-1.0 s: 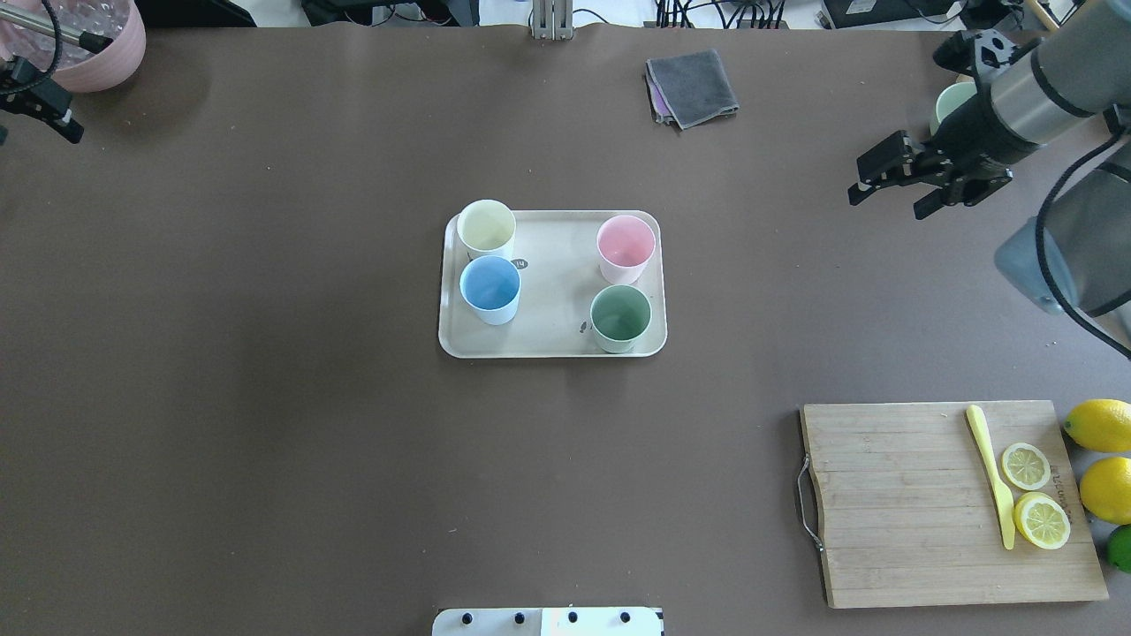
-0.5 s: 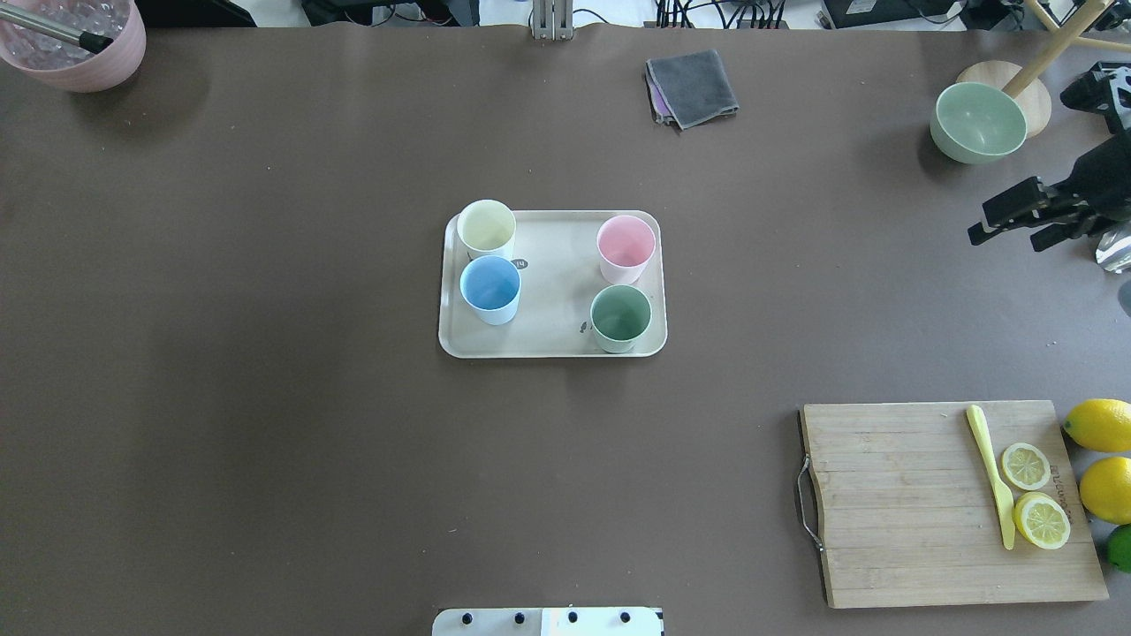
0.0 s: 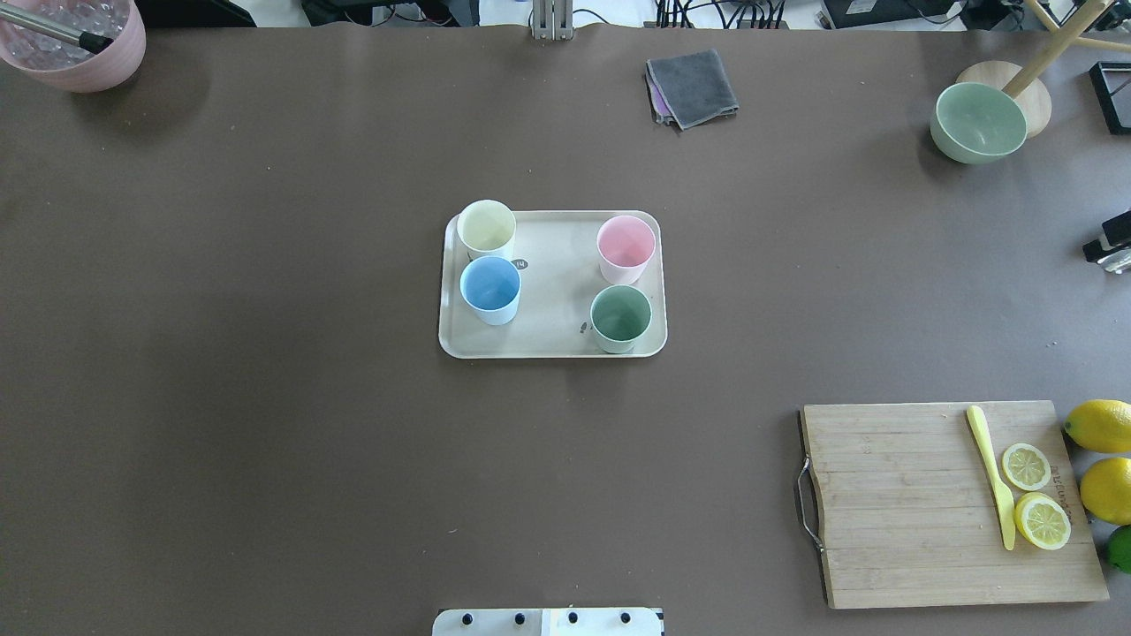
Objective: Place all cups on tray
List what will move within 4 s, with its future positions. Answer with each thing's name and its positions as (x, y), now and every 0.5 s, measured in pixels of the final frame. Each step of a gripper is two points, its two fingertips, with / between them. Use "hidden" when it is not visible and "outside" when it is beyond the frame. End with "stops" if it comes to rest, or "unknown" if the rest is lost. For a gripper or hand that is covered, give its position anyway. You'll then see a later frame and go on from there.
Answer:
robot's right gripper: (1090, 257)/outside outside outside outside outside outside outside stops

